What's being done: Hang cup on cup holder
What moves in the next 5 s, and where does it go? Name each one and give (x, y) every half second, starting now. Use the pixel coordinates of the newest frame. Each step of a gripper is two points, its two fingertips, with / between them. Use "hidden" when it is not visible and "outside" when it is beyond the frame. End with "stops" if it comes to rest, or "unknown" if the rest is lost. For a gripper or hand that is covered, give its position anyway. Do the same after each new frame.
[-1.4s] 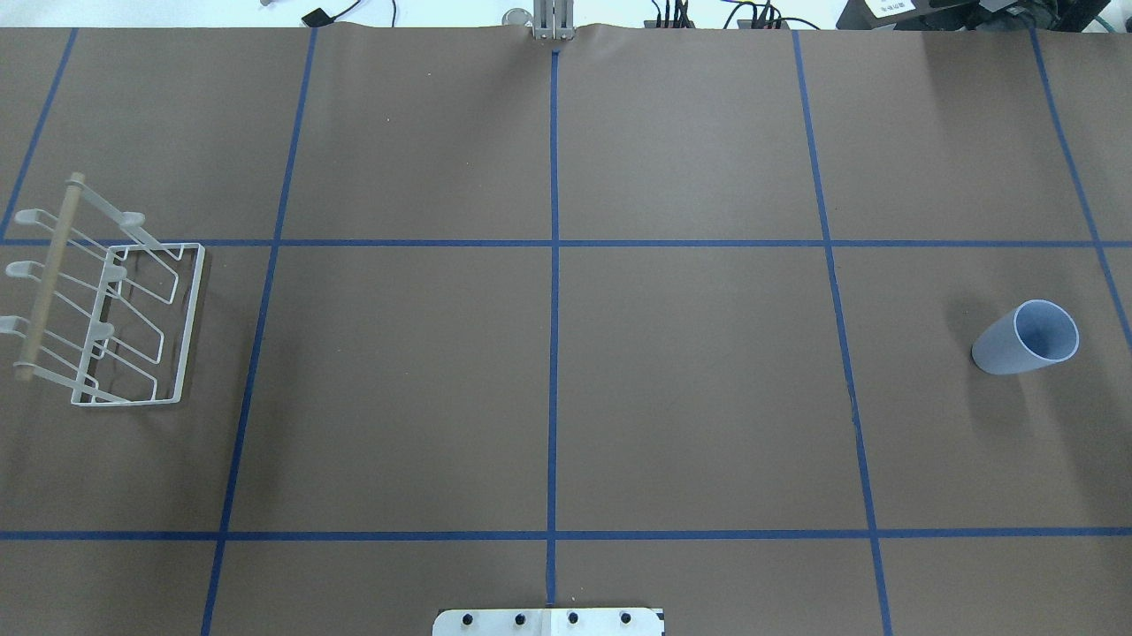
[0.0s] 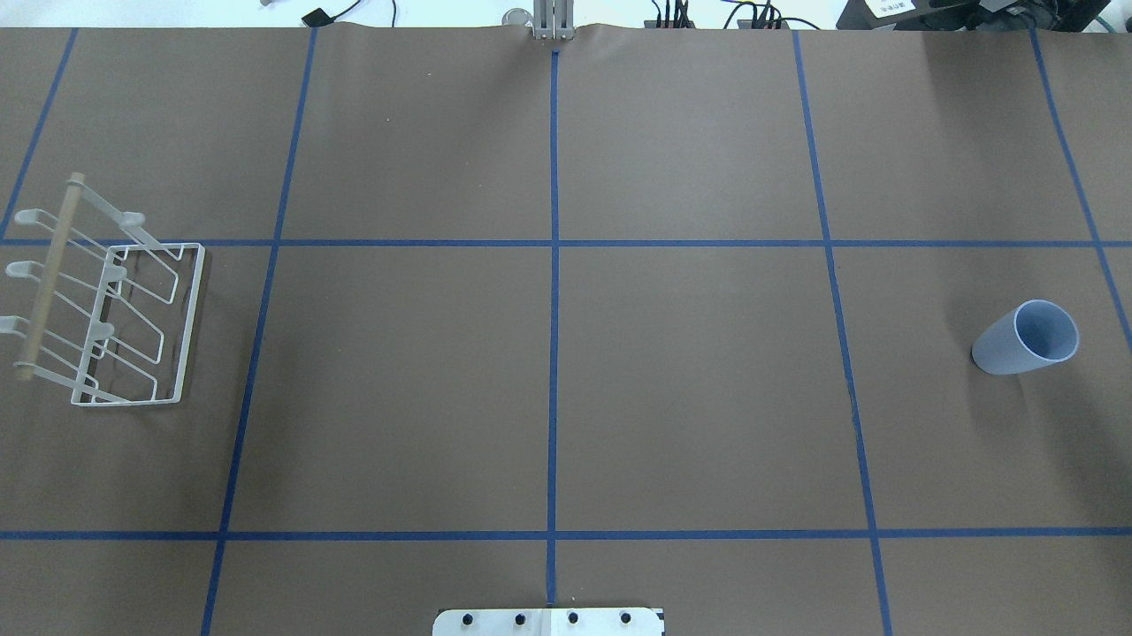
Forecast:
light blue cup: (1026, 337) (1026, 337) (1026, 337) (1025, 337) (1023, 336) (1009, 309) (964, 252) (904, 180) (881, 158) (852, 169) (780, 199)
robot's left gripper: outside outside outside outside outside outside outside outside outside (129, 100)/(149, 73) (266, 175)/(280, 122)
robot's right gripper: outside (1097, 247)/outside (1059, 301)/(1115, 275) (1044, 326)/(1091, 302) (1051, 323)/(1057, 320) (1037, 294)/(1039, 292) (981, 217)/(983, 217) (937, 169)/(939, 169) (928, 159)/(929, 160) (895, 180)/(896, 181) (794, 226)/(794, 228)

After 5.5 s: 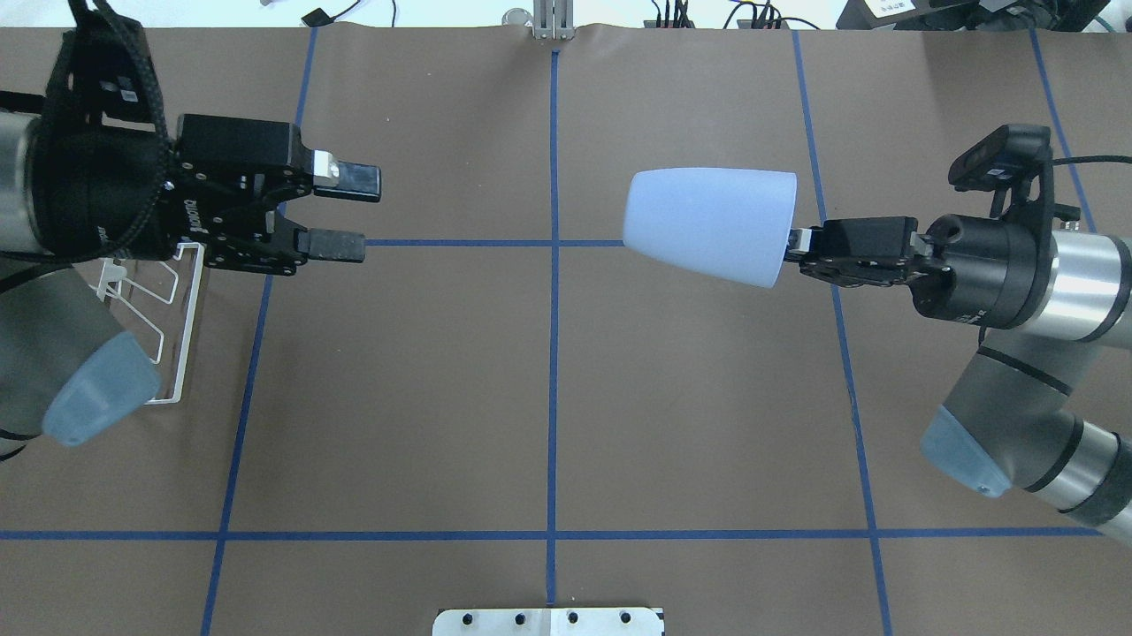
light blue cup: (711, 223) (605, 296) (531, 345) (525, 339) (522, 334) (522, 328) (522, 324) (520, 327) (508, 323) (464, 261) (396, 200)
robot's left gripper: (390, 266)/(405, 206) (435, 309)/(455, 241) (443, 316)/(465, 249) (443, 320)/(465, 251) (446, 333)/(467, 259) (452, 339)/(473, 269) (459, 343)/(478, 281) (465, 342)/(481, 291) (460, 346)/(472, 298) (442, 317)/(451, 270) (362, 226)/(366, 180)
robot's right gripper: (714, 248)/(713, 249) (604, 328)/(604, 328) (575, 358)/(575, 358) (569, 350)/(568, 350) (569, 346)/(568, 346) (569, 343)/(569, 343) (567, 337)/(566, 338) (565, 337)/(564, 338) (604, 339)/(588, 342) (725, 308)/(700, 318) (771, 230)/(783, 254)

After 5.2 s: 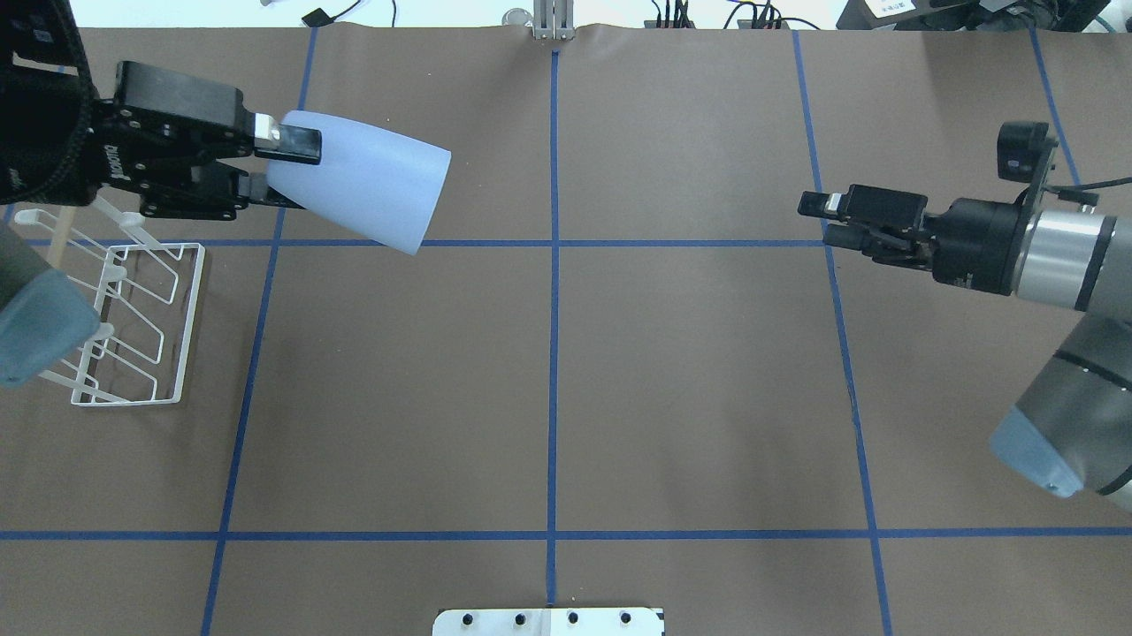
light blue cup: (361, 178) (230, 97) (157, 77) (128, 96) (120, 126) (113, 156) (107, 184) (113, 207) (124, 226) (136, 237) (146, 238)
robot's left gripper: (323, 200)/(331, 158) (181, 105)/(198, 71) (96, 76)/(122, 60) (57, 81)/(90, 78) (37, 75)/(83, 86) (45, 121)/(98, 139) (56, 163)/(109, 183) (63, 188)/(114, 208) (82, 209)/(132, 230) (92, 219)/(141, 238) (108, 220)/(156, 239)
robot's right gripper: (805, 201)/(828, 229) (947, 173)/(991, 194) (1085, 201)/outside outside outside stops

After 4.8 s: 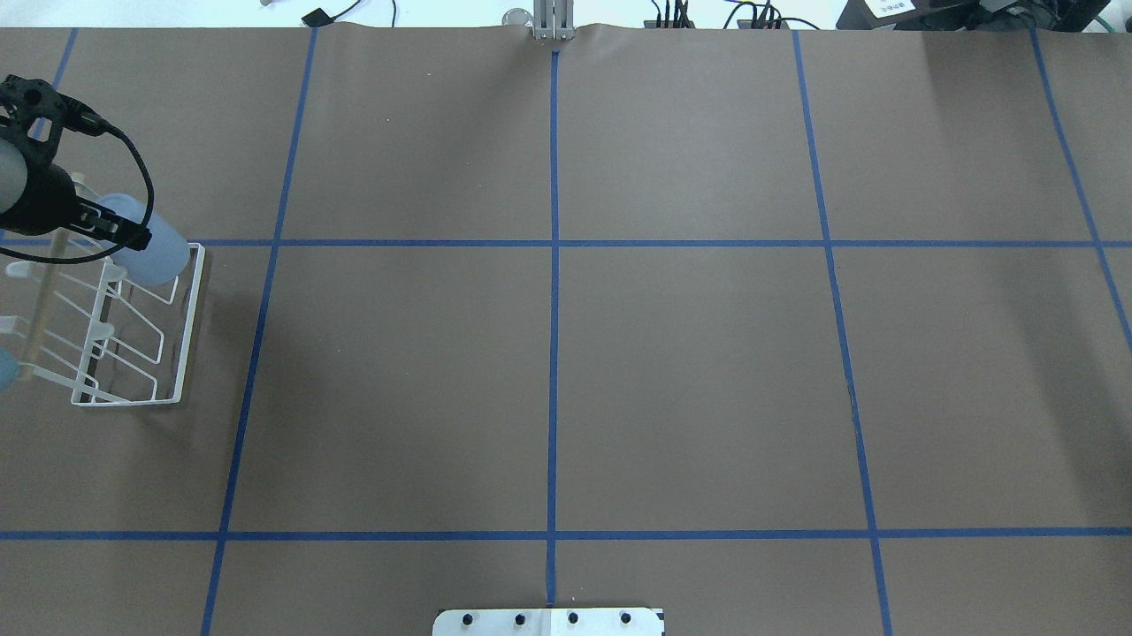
light blue cup: (141, 240) (152, 237) (160, 242) stops
robot's left gripper: (100, 220)/(148, 240) (111, 216)/(163, 238) (91, 201)/(160, 230) outside/(33, 177) outside outside outside outside stops

